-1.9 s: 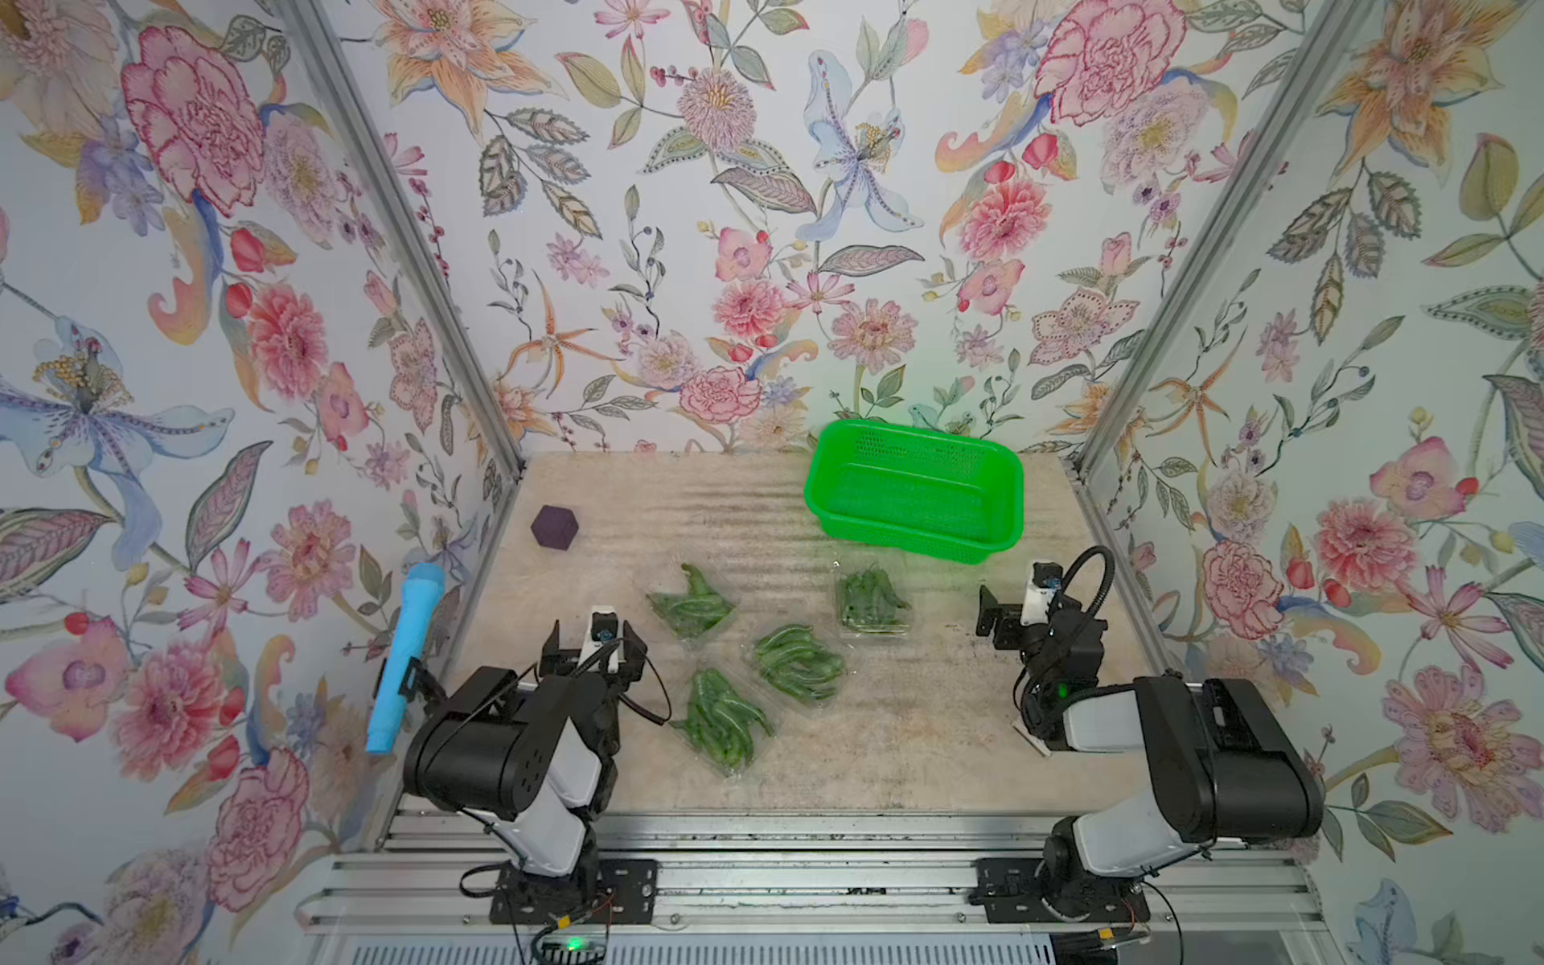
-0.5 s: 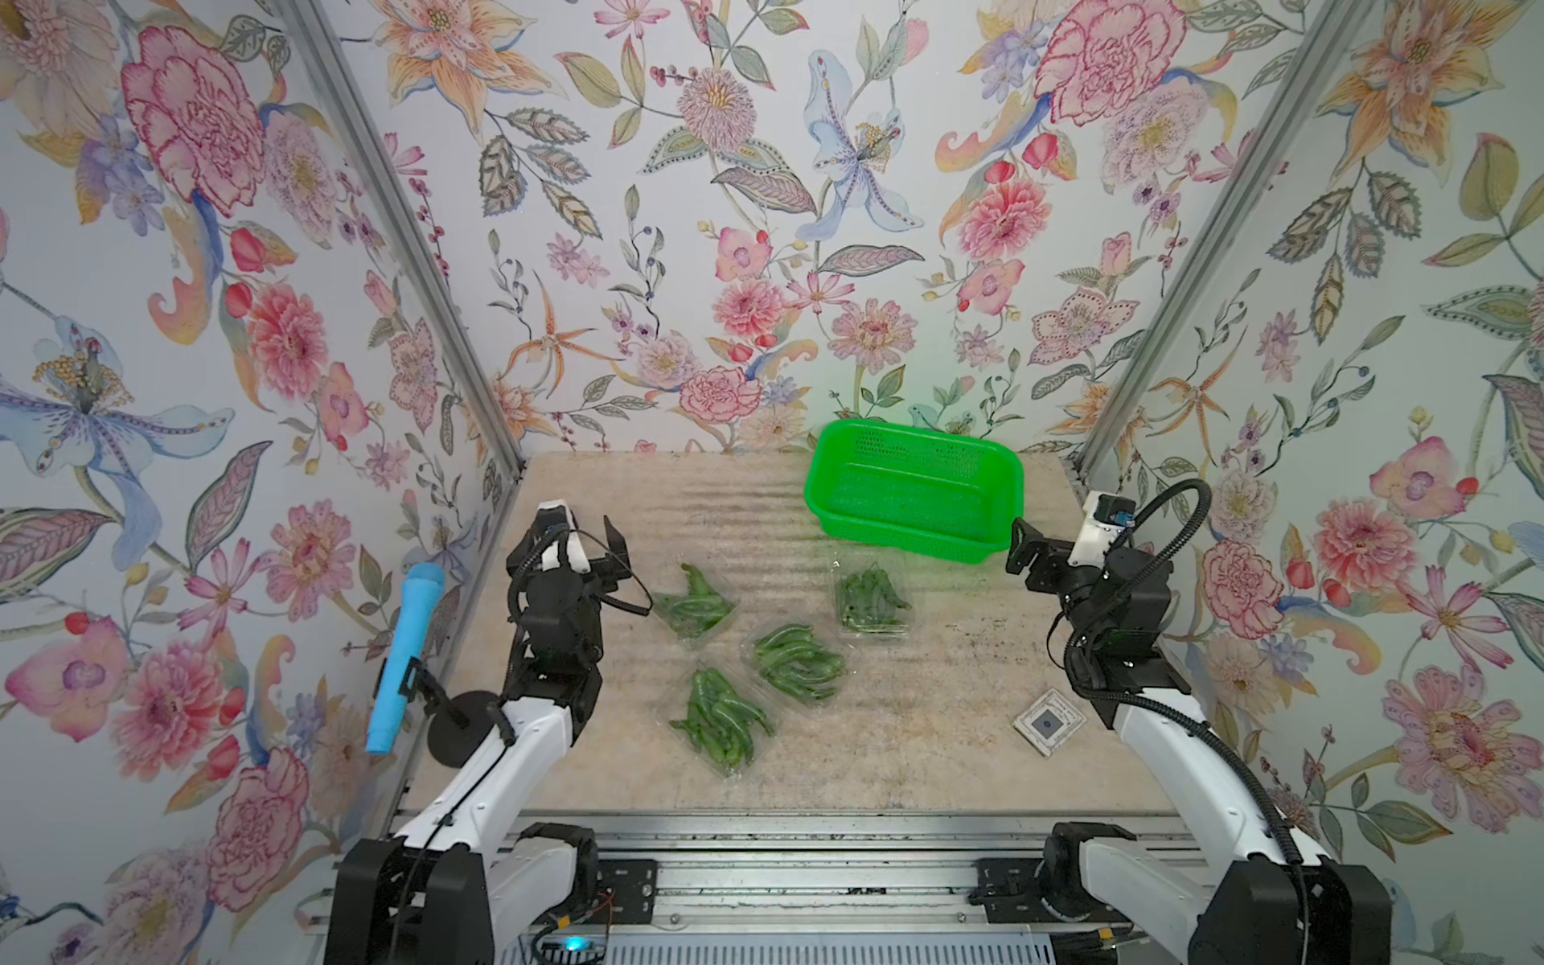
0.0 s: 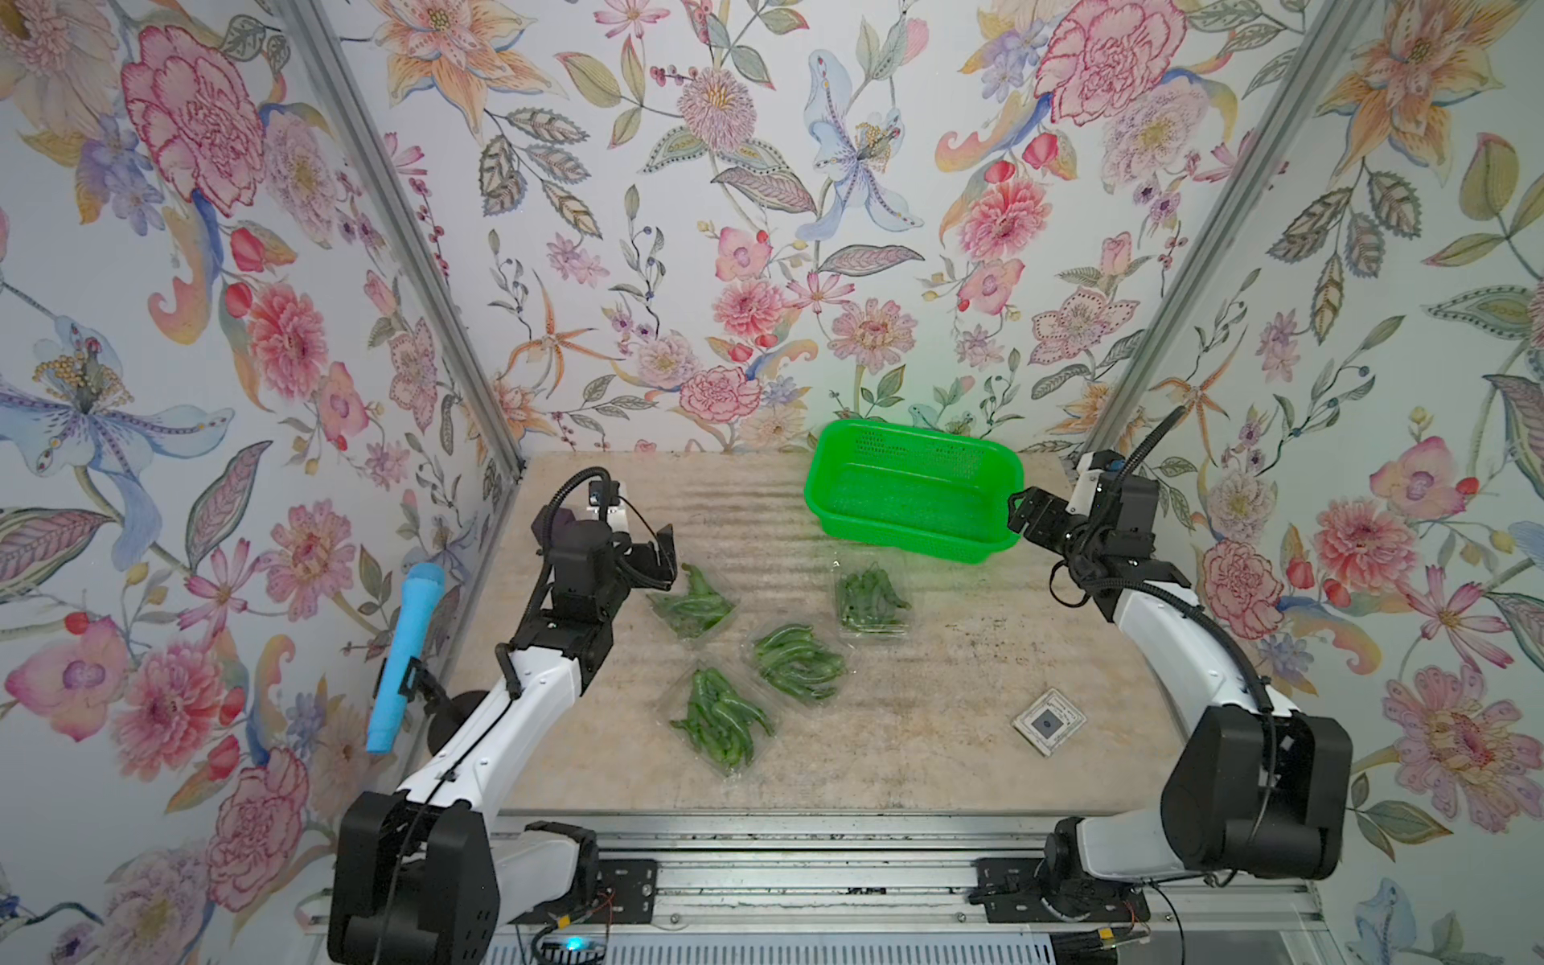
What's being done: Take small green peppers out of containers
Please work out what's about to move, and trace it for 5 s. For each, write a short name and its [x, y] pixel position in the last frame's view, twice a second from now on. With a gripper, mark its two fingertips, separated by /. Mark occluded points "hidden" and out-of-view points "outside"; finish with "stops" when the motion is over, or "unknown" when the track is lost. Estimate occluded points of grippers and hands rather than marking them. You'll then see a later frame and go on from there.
green plastic basket: [914, 490] [914, 490] [888, 487] [807, 488] [741, 504] [687, 517] stops
clear container of green peppers: [692, 603] [692, 603] [692, 603] [691, 606] [684, 620] [678, 632] stops
robot's left gripper: [608, 529]/[670, 529] [623, 546]/[683, 549] [612, 552]/[672, 552] [564, 577]/[622, 559] [555, 587]/[613, 566] [556, 598]/[614, 577] [571, 595]/[628, 576] [710, 560]/[763, 562] [794, 545]/[841, 550] [822, 561]/[866, 567] [825, 564]/[869, 569]
robot's right gripper: [1012, 499]/[1057, 520] [1009, 484]/[1040, 503] [967, 492]/[986, 501] [879, 493]/[892, 496] [796, 506]/[809, 507] [761, 520]/[781, 520] [790, 497]/[827, 495] [895, 545]/[934, 551] [916, 588]/[947, 600] [897, 595]/[926, 607] [888, 598]/[917, 610]

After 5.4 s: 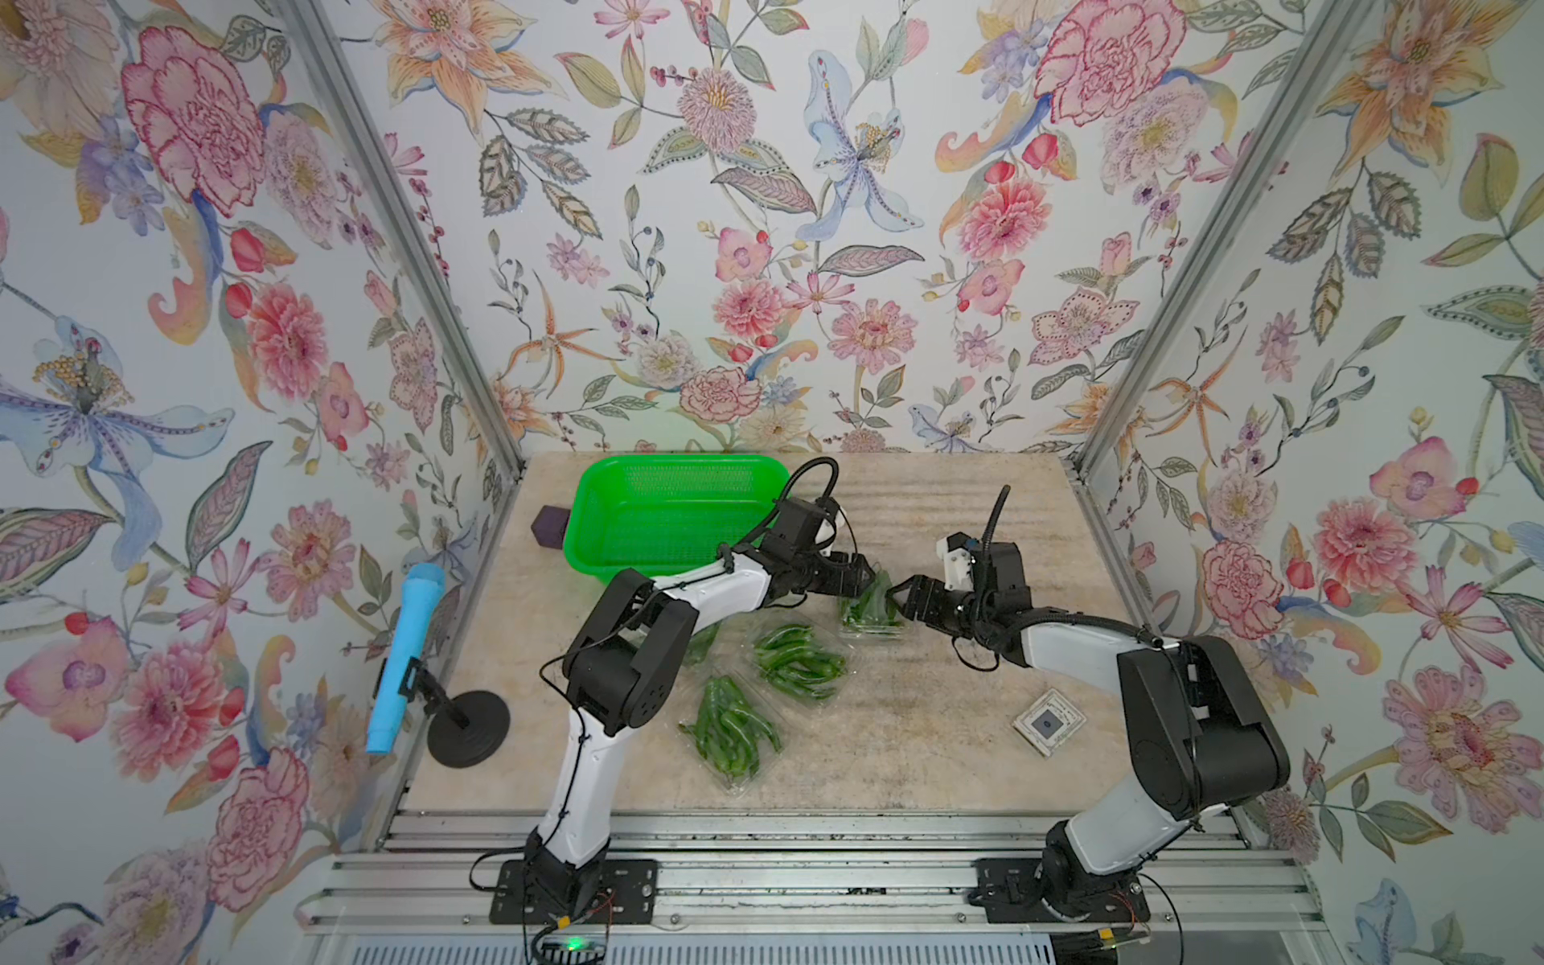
clear container of green peppers: [871, 601] [901, 617] [931, 633] stops
robot's left gripper: [834, 573]/[873, 577] [889, 599]/[927, 604] [890, 625]/[931, 631] [856, 590]/[890, 592] [857, 594]/[885, 597] [856, 604]/[883, 607] [862, 613]/[888, 616] stops
robot's right gripper: [888, 594]/[915, 606] [933, 605]/[960, 621] [953, 623]/[986, 644] [955, 614]/[987, 635] [948, 601]/[981, 621] [945, 603]/[978, 622] stops

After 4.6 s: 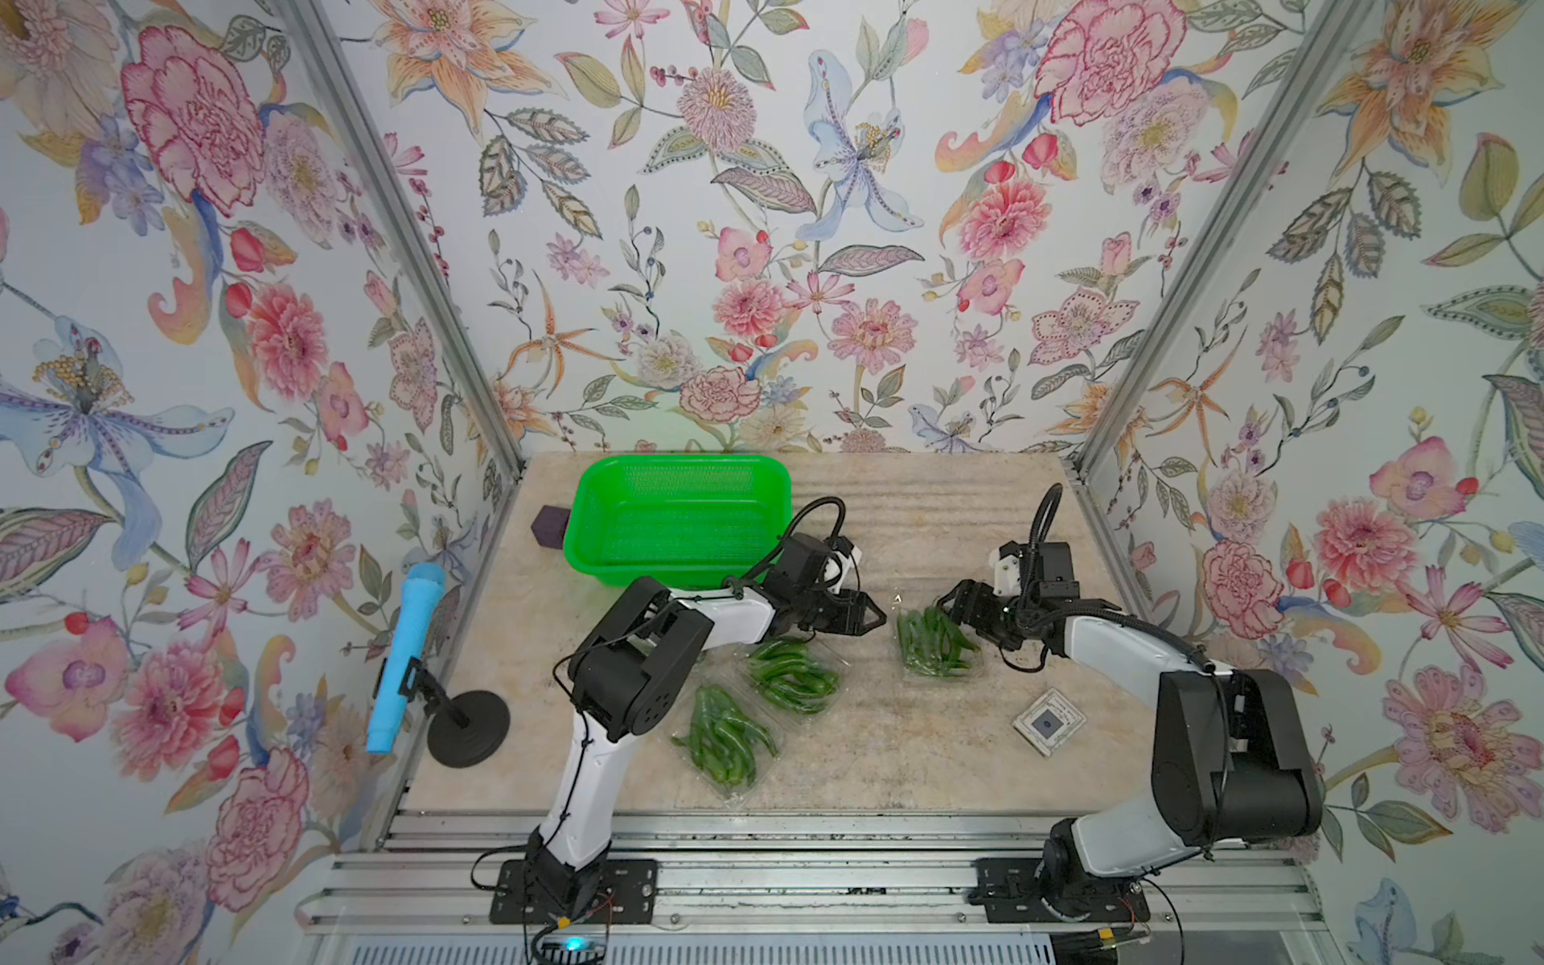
clear container of green peppers: [934, 637] [931, 637] [929, 637] [929, 637] [929, 637] [925, 637] [924, 637] [922, 634] [919, 634] [910, 630] [895, 627]

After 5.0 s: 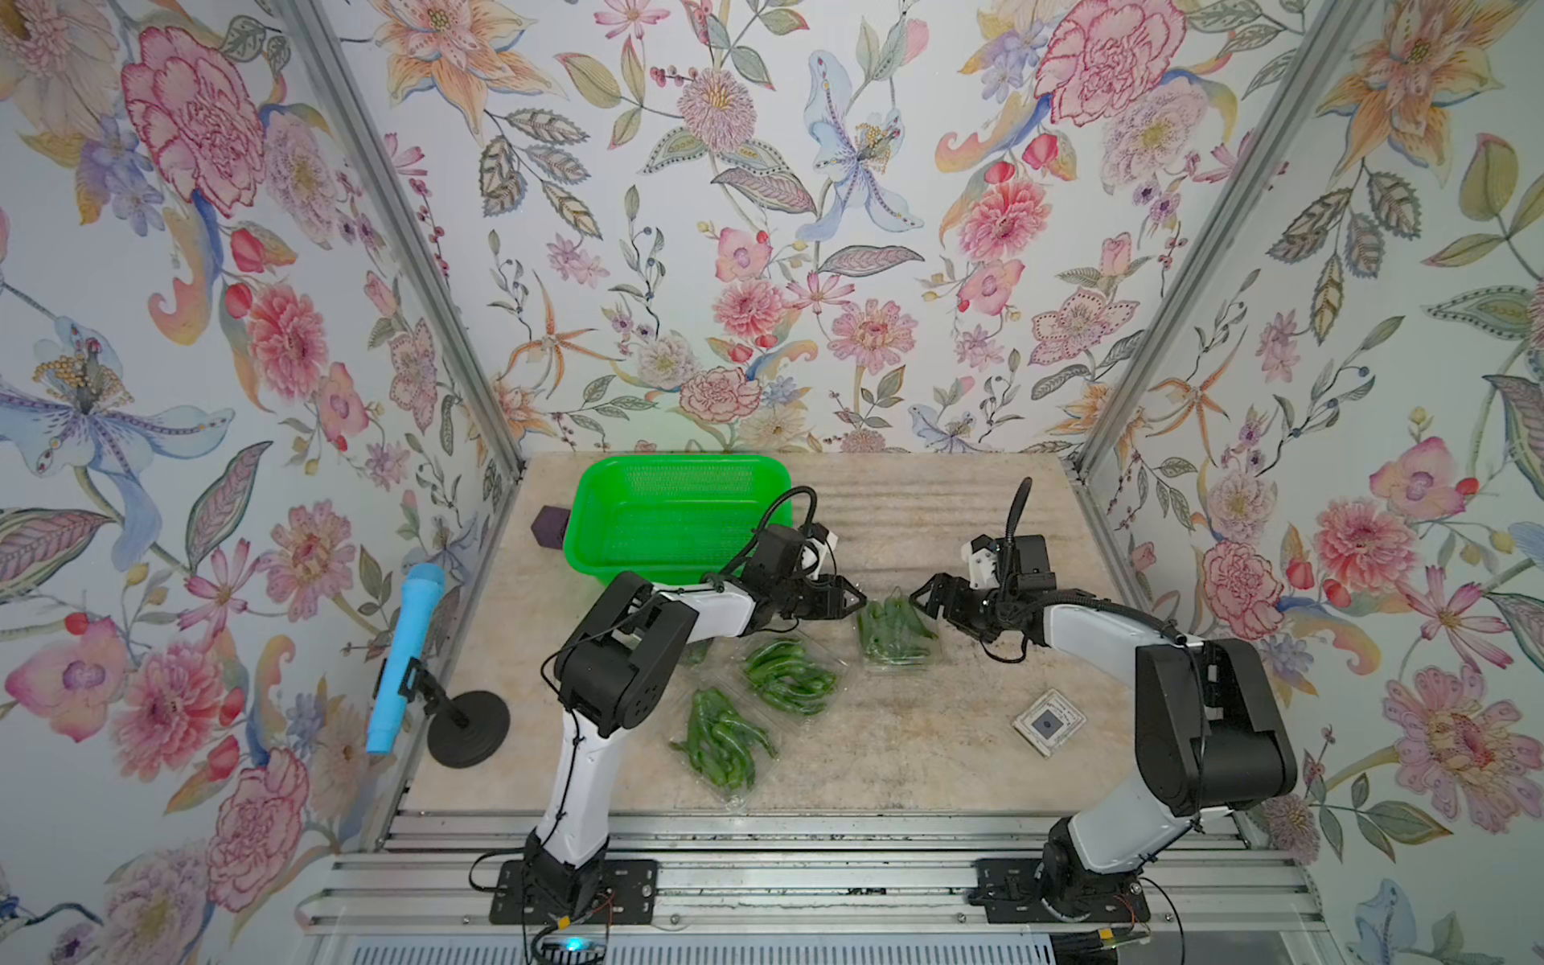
clear container of green peppers: [721, 741] [718, 745] [716, 746] [714, 748] [714, 748] [714, 748] [714, 748] [710, 753] [703, 762] stops
robot's right gripper: [911, 600]/[946, 617] [902, 600]/[935, 616] [893, 592]/[924, 607] stops

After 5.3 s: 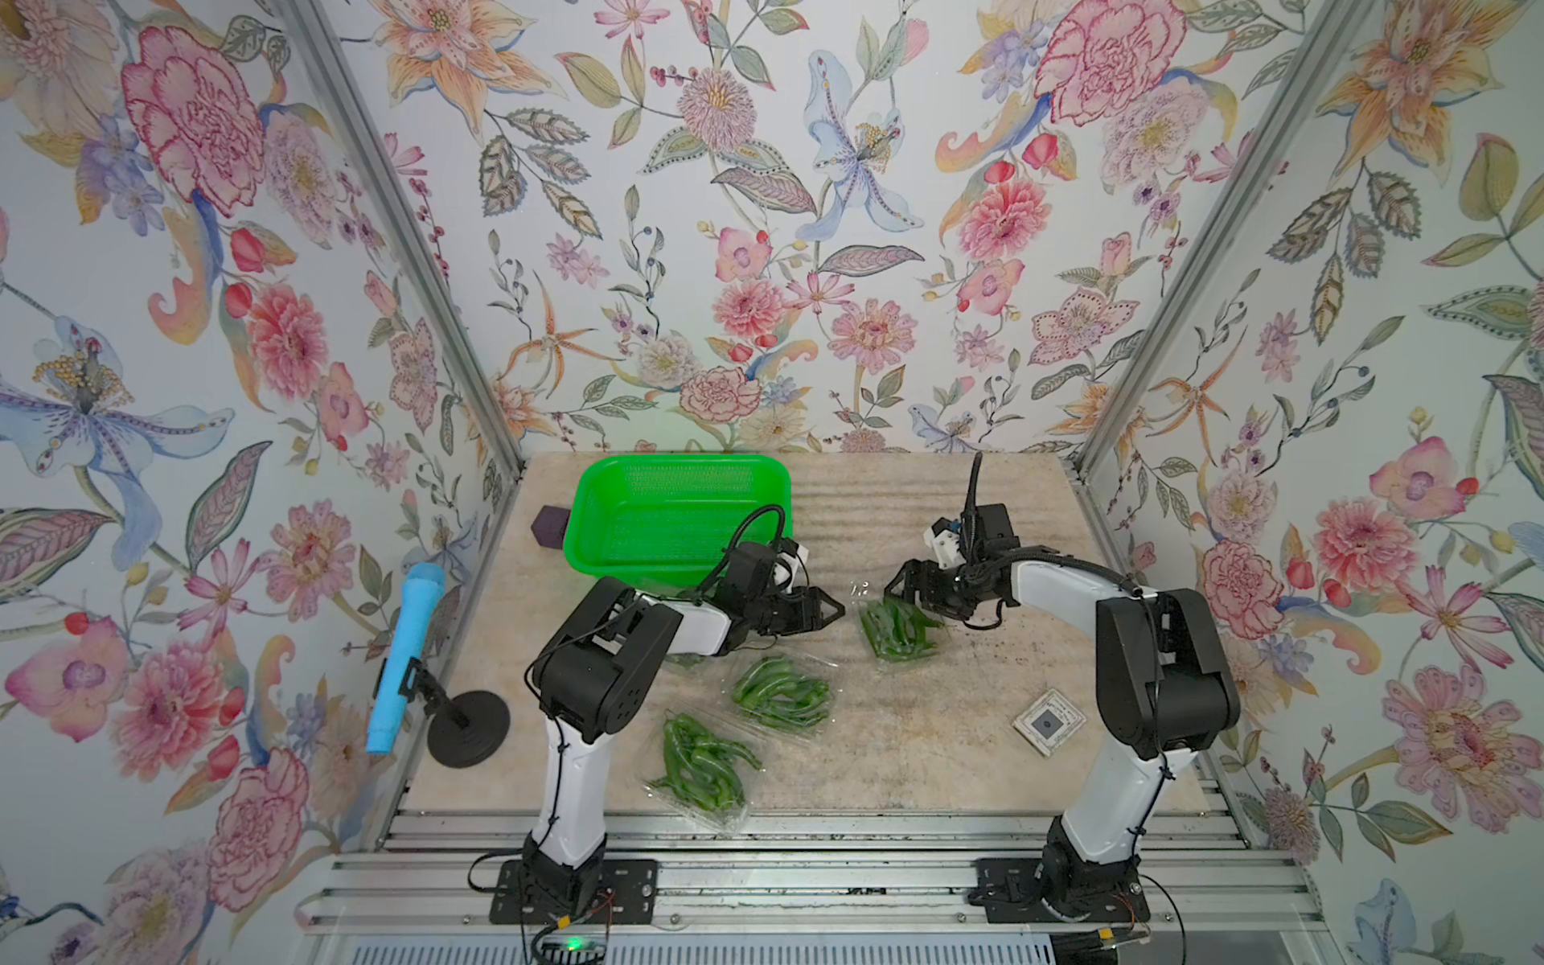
robot's left gripper: [822, 613]/[842, 609] [814, 611]/[834, 607] [819, 603]/[839, 599] [822, 604]/[842, 600] [824, 604]/[843, 600] [827, 603]/[846, 598] [829, 601]/[848, 595] [837, 597]/[854, 590] [836, 599]/[853, 592] [809, 600]/[824, 593] [811, 587]/[827, 580]
robot's right gripper: [885, 593]/[920, 605] [885, 590]/[920, 602] [882, 592]/[916, 604] [880, 590]/[914, 601] [879, 591]/[912, 602] [878, 590]/[910, 601] [873, 588]/[906, 598] [863, 594]/[895, 603] [861, 594]/[895, 604] [864, 589]/[900, 599] [838, 581]/[880, 577]

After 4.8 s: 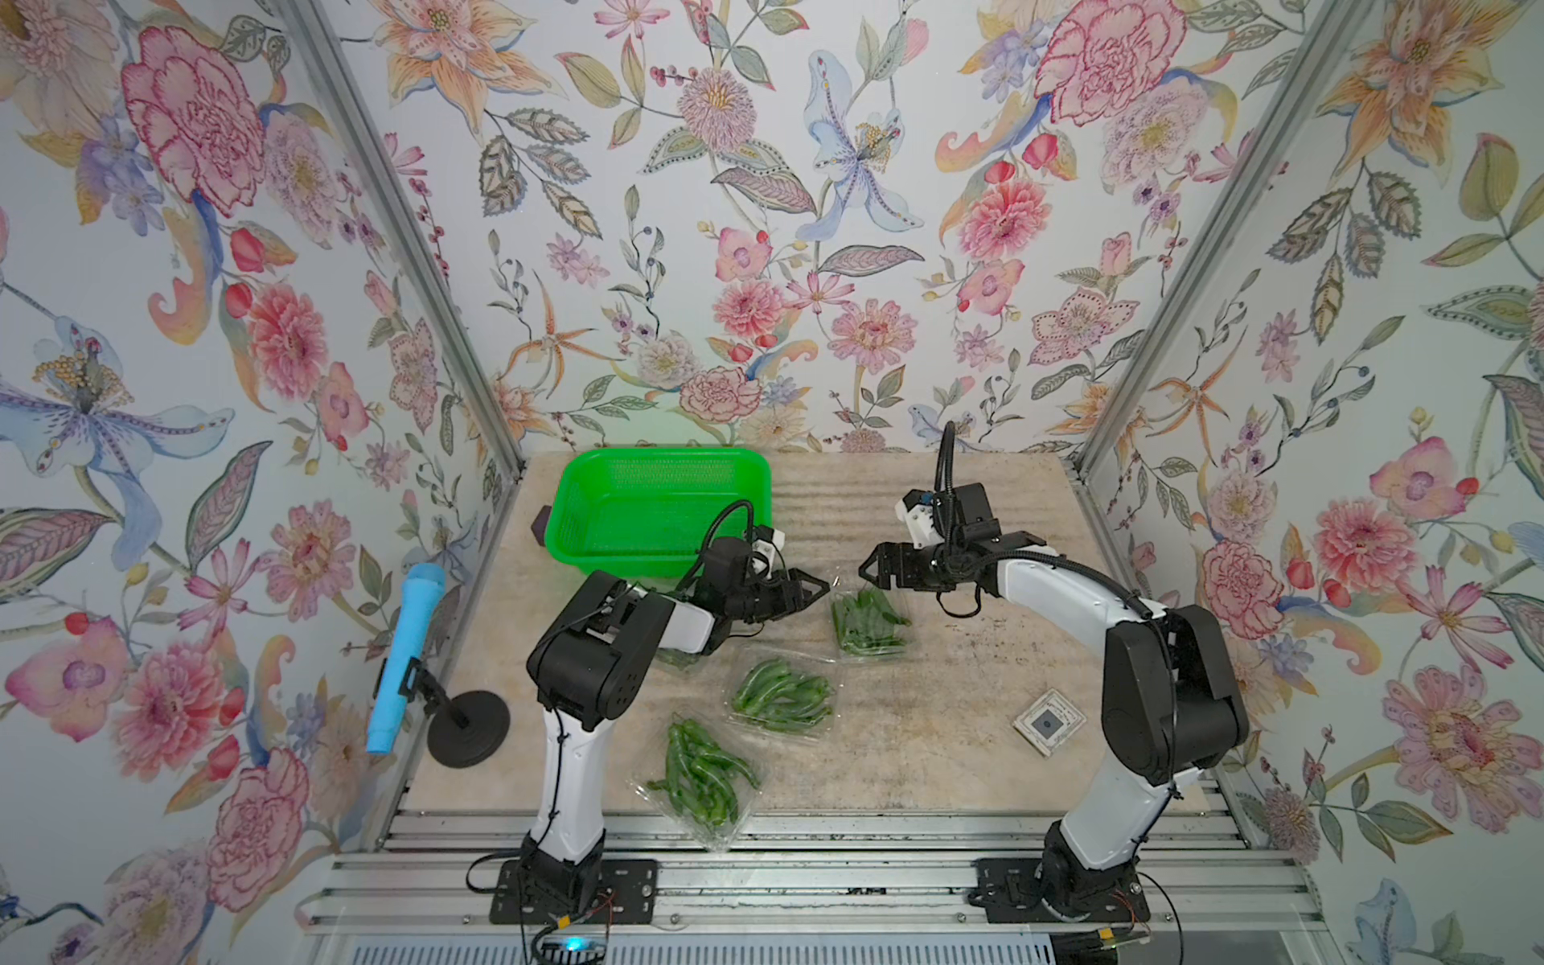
robot's right gripper: [860, 573]/[900, 575] [806, 611]/[848, 597] [820, 623]/[853, 609] [825, 620]/[851, 610] [833, 621]/[842, 617] [839, 618]/[839, 618] [849, 609]/[849, 609] [855, 595]/[855, 595] stops

